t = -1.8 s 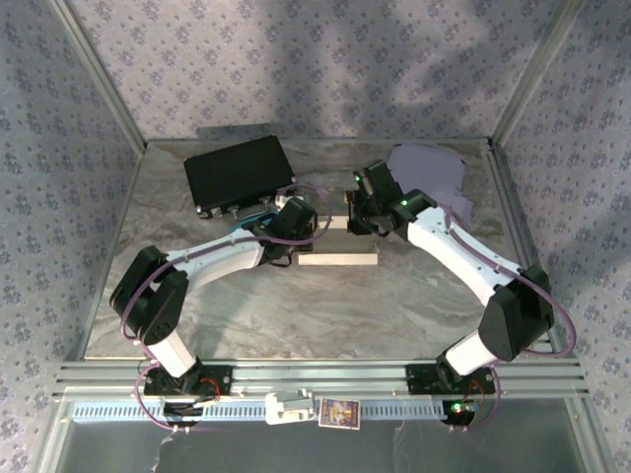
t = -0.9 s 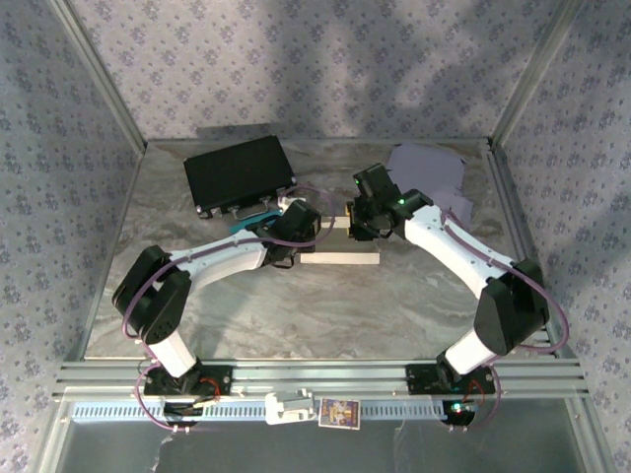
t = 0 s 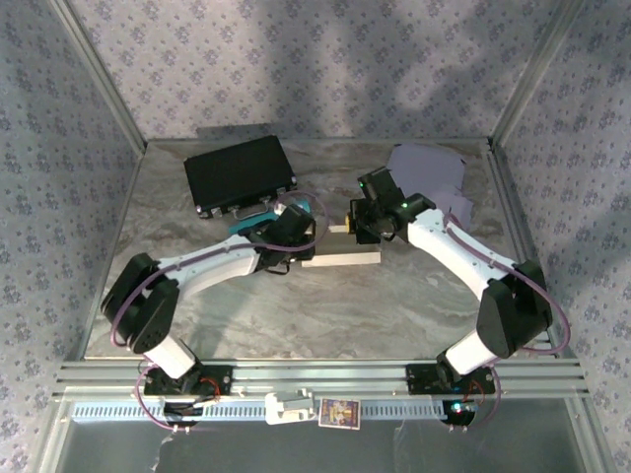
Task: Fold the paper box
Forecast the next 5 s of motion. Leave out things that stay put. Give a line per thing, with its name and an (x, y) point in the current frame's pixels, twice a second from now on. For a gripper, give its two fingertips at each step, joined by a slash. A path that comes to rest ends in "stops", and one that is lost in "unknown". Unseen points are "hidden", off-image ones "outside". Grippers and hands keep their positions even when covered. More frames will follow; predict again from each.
cream paper box: (341, 245) (343, 255) (346, 264) (349, 268) stops
robot's left gripper: (295, 247)/(308, 246) (273, 254)/(288, 251) (266, 256)/(280, 251) (287, 265)/(300, 259) (298, 264)/(312, 258) (303, 267)/(317, 261) (309, 269)/(320, 265) (308, 271)/(320, 266) (313, 277)/(323, 273) (315, 277)/(321, 275) (312, 273)/(313, 272)
robot's right gripper: (349, 226)/(349, 227) (351, 235)/(351, 236) (362, 270)/(362, 271) (364, 281)/(366, 290) (380, 261)/(391, 282) (387, 245)/(403, 255) (380, 255)/(395, 260) (381, 262)/(392, 265) (381, 262)/(392, 265) (380, 262)/(389, 265) (380, 265)/(382, 266)

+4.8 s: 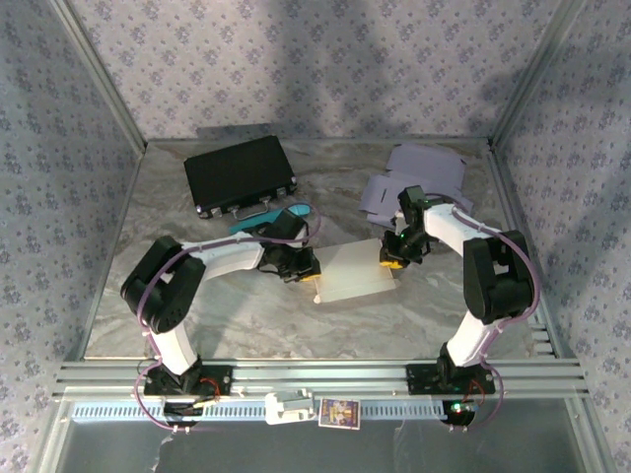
cream paper box: (354, 269) (347, 267) (344, 267) (342, 270) (339, 267) (336, 264) (333, 258) (332, 254) (330, 257) (329, 260) (328, 264)
robot's left gripper: (315, 276)/(318, 275) (310, 271)/(311, 271) (306, 271)/(306, 271) (304, 272)/(304, 272) (300, 272)/(300, 272) (298, 272)/(299, 272) (295, 270)/(297, 268) (273, 253)/(283, 242) (283, 276)/(288, 253) (294, 278)/(296, 256) (291, 275)/(291, 263)
robot's right gripper: (382, 264)/(386, 265) (379, 266)/(381, 267) (375, 266)/(378, 267) (368, 242)/(382, 249) (366, 252)/(381, 262) (349, 253)/(362, 263) (344, 248)/(350, 257) (349, 238)/(353, 248) (350, 243)/(353, 254) (349, 248)/(352, 259) (348, 259)/(351, 271)

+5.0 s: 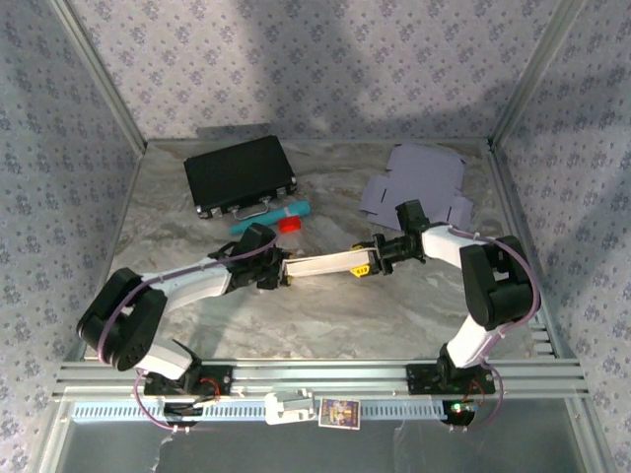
cream paper box: (328, 264) (332, 272) (336, 273) (338, 272) (338, 272) (339, 271) (337, 271) (328, 271) (317, 272) stops
robot's left gripper: (291, 275)/(291, 263) (288, 275)/(288, 256) (272, 229)/(284, 219) (312, 250)/(325, 270) (316, 259)/(324, 281) (319, 268)/(323, 281) (320, 268)/(323, 278) (311, 269)/(314, 279) (297, 270)/(300, 280) stops
robot's right gripper: (348, 260)/(351, 271) (349, 270)/(353, 283) (354, 270)/(356, 280) (355, 269)/(358, 279) (356, 269)/(358, 279) (356, 267)/(359, 278) (363, 256)/(369, 278) (398, 233)/(410, 244) (368, 254)/(382, 248) (355, 251)/(368, 243) (354, 252)/(365, 245)

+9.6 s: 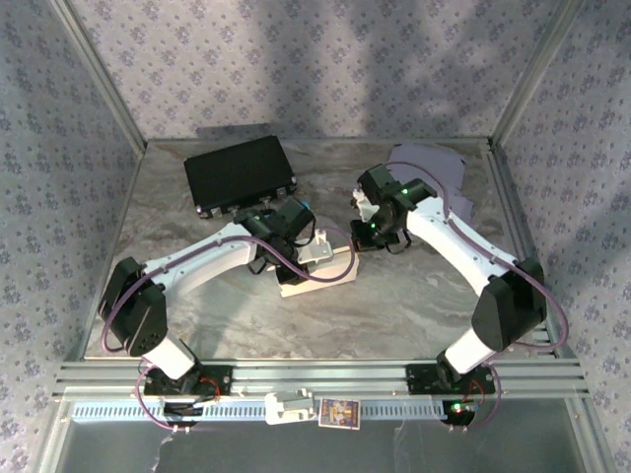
robot's right gripper: (357, 249)/(358, 249) (358, 248)/(359, 248) (360, 249)/(360, 249) (359, 247)/(366, 246) (360, 243)/(371, 239) (360, 248)/(367, 244) (359, 248)/(362, 247) stops

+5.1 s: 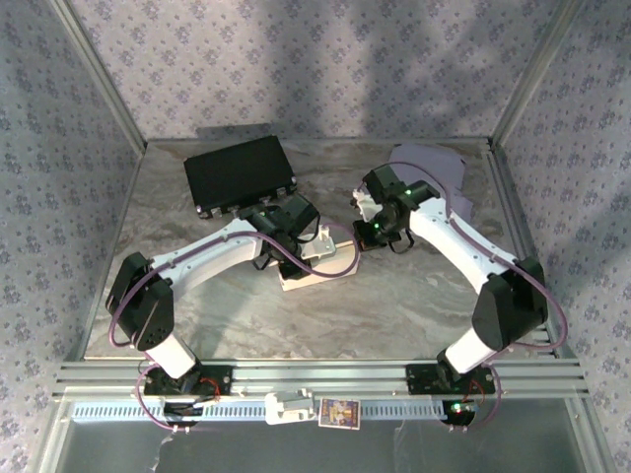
robot's left gripper: (301, 264)/(303, 271) (301, 262)/(304, 270) (301, 262)/(304, 269) (301, 261)/(304, 269) (300, 260)/(302, 268) (294, 257)/(296, 265) (294, 257)/(296, 265) (294, 257)/(296, 265) (294, 257)/(297, 265) (294, 256)/(296, 264) (289, 251)/(296, 265)
robot's right gripper: (358, 247)/(359, 247) (360, 247)/(360, 247) (358, 242)/(358, 242) (356, 243)/(356, 243) (352, 236)/(364, 234) (351, 240)/(361, 238) (350, 240)/(356, 239) (350, 239)/(353, 238) stops

